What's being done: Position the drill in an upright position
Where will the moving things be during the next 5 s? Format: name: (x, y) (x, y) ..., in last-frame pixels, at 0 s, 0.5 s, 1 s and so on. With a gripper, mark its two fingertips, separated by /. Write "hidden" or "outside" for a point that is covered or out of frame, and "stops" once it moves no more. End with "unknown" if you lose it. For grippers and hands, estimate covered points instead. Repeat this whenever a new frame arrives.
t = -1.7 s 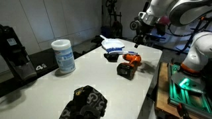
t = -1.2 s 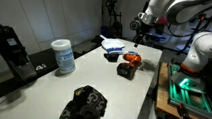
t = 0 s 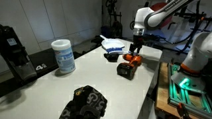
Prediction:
orange cordless drill: (130, 65) (130, 65) (130, 65) (130, 65) (130, 65) (132, 61) (133, 58) (131, 56) (127, 56) (130, 52) (131, 50)
gripper: (137, 53)/(132, 56) (136, 57)/(131, 59) (134, 59)/(130, 61) (133, 60)/(130, 62) (136, 59)/(133, 61) (138, 53)/(135, 55) (139, 46)/(136, 50) (137, 44)/(133, 48) (132, 44)/(129, 48) (135, 38)/(132, 44) (135, 35)/(132, 41)

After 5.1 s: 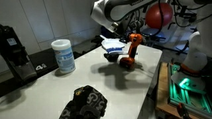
orange cordless drill: (131, 50) (130, 51) (129, 53) (128, 55) (127, 58) (125, 60) (124, 62) stops
gripper: (135, 35)/(132, 41) (133, 36)/(131, 42) (132, 33)/(128, 43) (131, 33)/(126, 43) (124, 45)/(123, 48) (126, 43)/(125, 44) (125, 42)/(123, 46) (122, 47)/(122, 52) (122, 52)/(122, 57) (121, 52)/(121, 57) (121, 54)/(121, 58)

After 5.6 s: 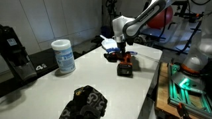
orange cordless drill: (124, 63) (130, 59) (136, 49) (136, 47) (132, 49) (129, 49) (127, 48) (124, 48) stops
gripper: (124, 57)/(123, 60) (132, 50)/(131, 54) (138, 38)/(137, 42) (138, 34)/(137, 39) (132, 32)/(131, 37) (131, 31)/(130, 36) (130, 27)/(127, 38) (128, 29)/(123, 39) (127, 30)/(121, 40) (124, 33)/(118, 43) (122, 29)/(115, 39)

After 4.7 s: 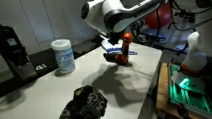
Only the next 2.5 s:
gripper: (124, 32)/(118, 42) (121, 28)/(113, 38) (126, 20)/(115, 27) (128, 20)/(121, 25) (134, 28)/(129, 32) (139, 25)/(135, 30)

